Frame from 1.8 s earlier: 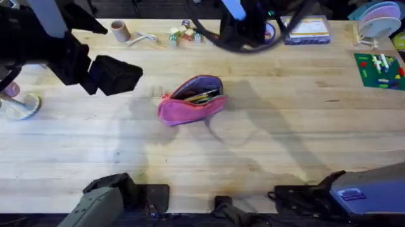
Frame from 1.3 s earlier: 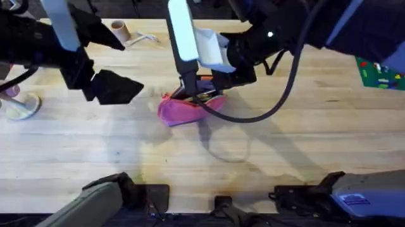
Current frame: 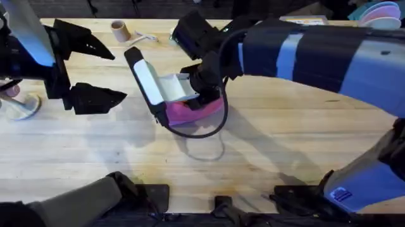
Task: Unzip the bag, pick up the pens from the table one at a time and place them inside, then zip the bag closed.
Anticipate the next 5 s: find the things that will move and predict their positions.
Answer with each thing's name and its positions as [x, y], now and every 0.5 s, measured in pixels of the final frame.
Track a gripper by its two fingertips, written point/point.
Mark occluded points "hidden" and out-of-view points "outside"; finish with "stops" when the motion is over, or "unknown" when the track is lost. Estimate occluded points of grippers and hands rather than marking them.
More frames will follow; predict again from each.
robot's left gripper: [114, 56]/[127, 90] [114, 56]/[127, 90] [103, 53]/[118, 88] [111, 66]/[118, 94] [121, 67]/[125, 96] [127, 71]/[129, 100] stops
robot's right gripper: [187, 100]/[187, 100] [193, 114]/[180, 87] [193, 104]/[190, 71] [186, 93]/[201, 61] [170, 86]/[191, 59] [150, 106]/[169, 78] [143, 106]/[164, 83] [149, 109]/[168, 92] [157, 101]/[161, 98] [159, 100]/[159, 99] [161, 91]/[161, 90]

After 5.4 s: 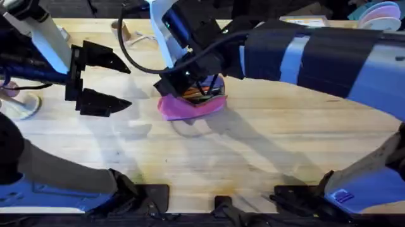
pink zippered pencil bag: [192, 98] [192, 98] [192, 98] [193, 98] [193, 97] [194, 94] [195, 91] [196, 90] [196, 90] [195, 91] [193, 92]
robot's left gripper: [129, 71]/[131, 99] [144, 80]/[144, 105] [165, 87]/[163, 110] [170, 91]/[169, 102] [169, 96]/[169, 96] [171, 93]/[171, 93] [173, 91]/[173, 91] [173, 91]/[173, 91] [173, 90]/[173, 90] [173, 91]/[173, 91] [170, 95]/[170, 95]
robot's right gripper: [162, 86]/[162, 86] [163, 84]/[163, 84] [163, 84]/[163, 84] [163, 84]/[163, 84] [166, 84]/[166, 84] [186, 75]/[186, 75] [204, 64]/[204, 64] [221, 55]/[221, 55] [228, 60]/[228, 60] [224, 61]/[226, 61] [237, 47]/[261, 46]

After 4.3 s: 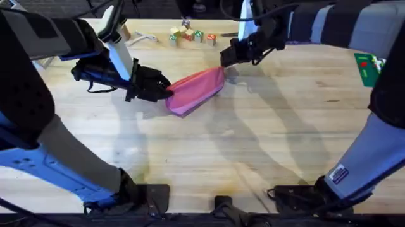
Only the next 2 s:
robot's left gripper: [173, 90]/[173, 90] [170, 95]/[170, 95] [171, 85]/[170, 108] [163, 75]/[162, 102] [142, 52]/[153, 85]
robot's right gripper: [225, 62]/[225, 62] [234, 53]/[257, 53] [240, 42]/[266, 37] [253, 22]/[285, 11] [279, 40]/[317, 27]

